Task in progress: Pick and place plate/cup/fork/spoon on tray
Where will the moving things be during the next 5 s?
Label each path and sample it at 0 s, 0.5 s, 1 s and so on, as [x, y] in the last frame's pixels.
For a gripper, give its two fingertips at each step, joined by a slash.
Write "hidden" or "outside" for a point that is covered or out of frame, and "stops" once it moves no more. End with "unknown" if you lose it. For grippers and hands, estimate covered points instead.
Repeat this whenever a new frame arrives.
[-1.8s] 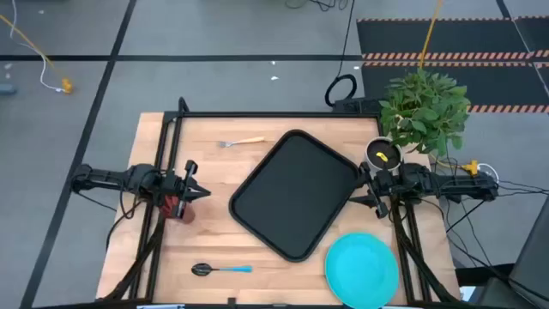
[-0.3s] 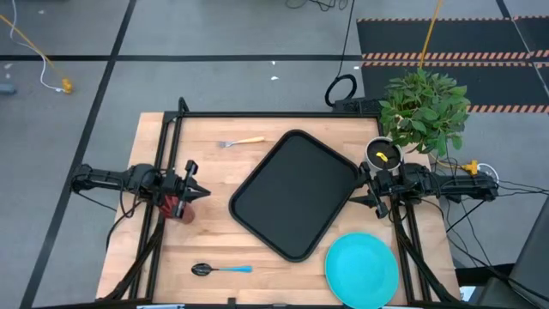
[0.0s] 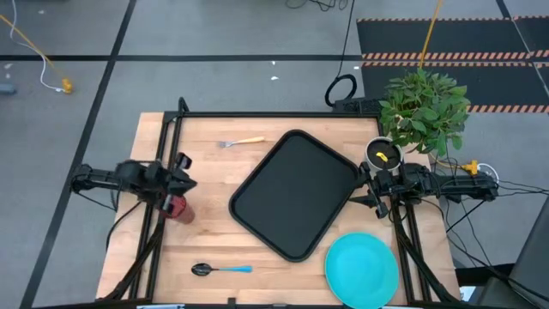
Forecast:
red translucent cup: [177, 209] [177, 209] [177, 209] [177, 209] [177, 209] [177, 209] [177, 209] [177, 209] [177, 209] [174, 209] [209, 196]
robot's left gripper: [196, 184]/[196, 185] [193, 154]/[193, 156] [200, 157]/[200, 158] [216, 162]/[216, 163] [199, 182]/[199, 183] [191, 199]/[191, 200] [187, 204]/[187, 205] [191, 197]/[186, 207] [188, 194]/[177, 206] [179, 197]/[178, 198] [198, 183]/[198, 184]

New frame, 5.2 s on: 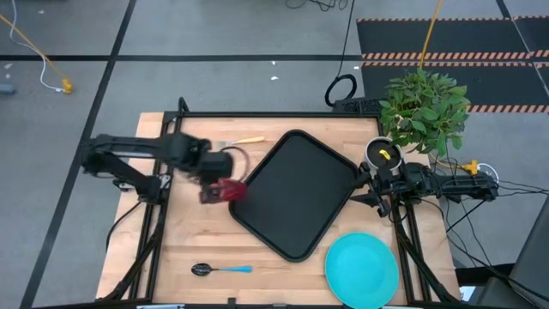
red translucent cup: [225, 191] [266, 164] [268, 141] [259, 172] [252, 192] [247, 195] [243, 197] stops
robot's left gripper: [216, 176]/[216, 177] [258, 152]/[258, 152] [259, 127]/[259, 128] [262, 160]/[262, 160] [237, 185]/[237, 186] [234, 183]/[235, 183] [237, 181]/[237, 185] [241, 183]/[241, 187] [235, 181]/[234, 185] [250, 165]/[250, 170] [287, 142]/[287, 143]

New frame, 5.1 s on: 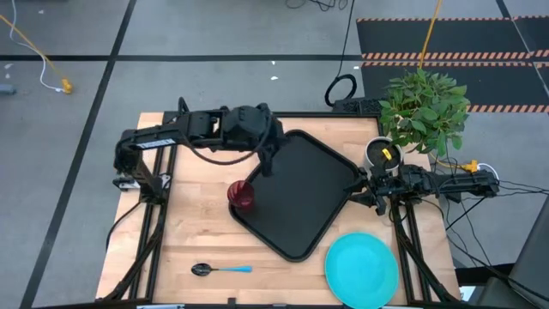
turquoise plate: [361, 270] [361, 270] [361, 270] [361, 270] [361, 270] [361, 270] [361, 270] [361, 270] [359, 272] [354, 273] [345, 271]
robot's left gripper: [289, 139]/[289, 139] [279, 133]/[279, 133] [247, 141]/[247, 141] [240, 151]/[240, 151] [241, 152]/[241, 153] [242, 153]/[242, 154] [243, 161]/[243, 161] stops
robot's right gripper: [346, 198]/[343, 191] [345, 199]/[342, 192] [349, 194]/[345, 186] [339, 180]/[338, 172] [313, 199]/[314, 190] [341, 234]/[343, 225] [368, 247]/[372, 239] [369, 240]/[374, 234] [367, 244]/[370, 240] [367, 244]/[369, 241] [361, 245]/[361, 245]

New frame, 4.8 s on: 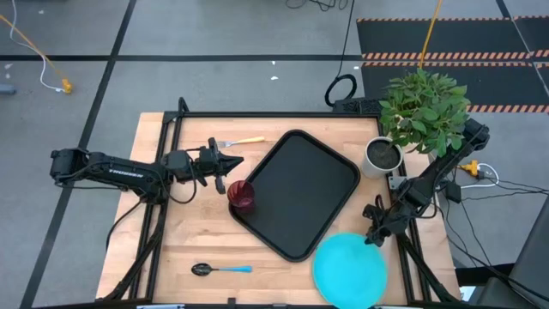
turquoise plate: [350, 272] [335, 268] [311, 227] [304, 203] [298, 197] stops
robot's left gripper: [244, 159]/[244, 159] [244, 160]/[244, 160] [244, 159]/[244, 160] [244, 160]/[244, 161] [244, 167]/[244, 167] [243, 180]/[243, 180] [238, 182]/[238, 183] [237, 178]/[237, 178] stops
robot's right gripper: [365, 244]/[365, 244] [357, 248]/[357, 248] [341, 214]/[341, 214] [333, 197]/[333, 197] [326, 191]/[326, 191] [322, 185]/[325, 185] [318, 190]/[321, 185] [328, 209]/[327, 200] [342, 220]/[338, 212] [344, 215]/[341, 207] [335, 215]/[333, 210]

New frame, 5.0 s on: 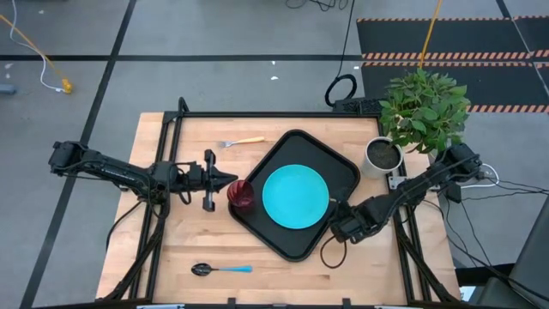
red translucent cup: [241, 197] [241, 197] [241, 197] [241, 197] [237, 186] [234, 182] [230, 179] [227, 175] stops
turquoise plate: [295, 197] [295, 197] [295, 197] [295, 197] [292, 194] [288, 199] [282, 202] [277, 204] stops
black tray: [294, 195] [294, 195] [294, 195] [294, 195] [293, 193] [292, 197] [287, 200] [283, 202] stops
robot's right gripper: [335, 215]/[333, 210] [336, 216]/[333, 209] [337, 215]/[334, 207] [333, 215]/[331, 210] [327, 218]/[327, 216] [321, 232]/[320, 230] [306, 243]/[306, 241] [297, 243]/[297, 241] [294, 244]/[294, 243] [296, 246]/[296, 245] [310, 242]/[310, 239]

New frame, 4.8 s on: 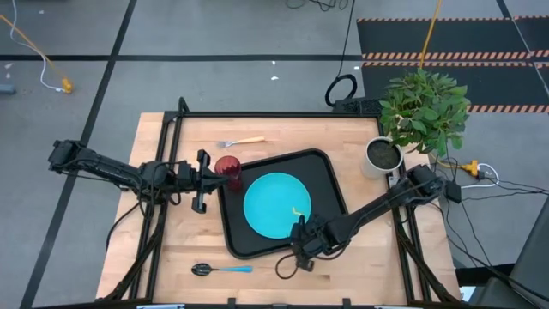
red translucent cup: [229, 173] [229, 173] [229, 173] [227, 172] [227, 171] [228, 171] [231, 170] [241, 163] [244, 160] [241, 161] [236, 163]
robot's right gripper: [298, 244]/[299, 244] [315, 247]/[315, 243] [313, 239]/[313, 235] [317, 245]/[317, 238] [316, 240]/[316, 229] [316, 235]/[316, 225] [318, 240]/[318, 238] [312, 251]/[313, 248] [308, 252]/[308, 249] [312, 250]/[311, 247] [312, 249]/[312, 247]

